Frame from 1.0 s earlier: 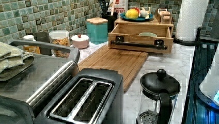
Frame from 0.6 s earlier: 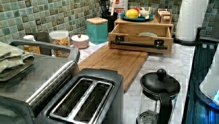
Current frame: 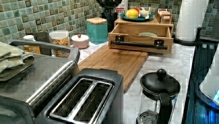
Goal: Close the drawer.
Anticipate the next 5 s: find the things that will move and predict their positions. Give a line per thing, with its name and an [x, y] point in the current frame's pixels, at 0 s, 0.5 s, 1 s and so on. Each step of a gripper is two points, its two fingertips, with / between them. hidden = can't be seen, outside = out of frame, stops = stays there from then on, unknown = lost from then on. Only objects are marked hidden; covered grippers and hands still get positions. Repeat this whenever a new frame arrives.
wooden drawer with black handle: [141, 38] [141, 38] [141, 38] [141, 38] [141, 38] [141, 38] [141, 38] [141, 37] [142, 35] [143, 33] [143, 32]
black robot gripper: [110, 25]/[111, 24] [113, 32]/[114, 31] [116, 39]/[117, 38] [120, 46]/[121, 45] [122, 52]/[123, 51] [133, 57]/[134, 56] [136, 57]/[137, 55] [137, 53]/[138, 52] [136, 50]/[137, 49] [136, 45]/[137, 44] [136, 41]/[137, 40]

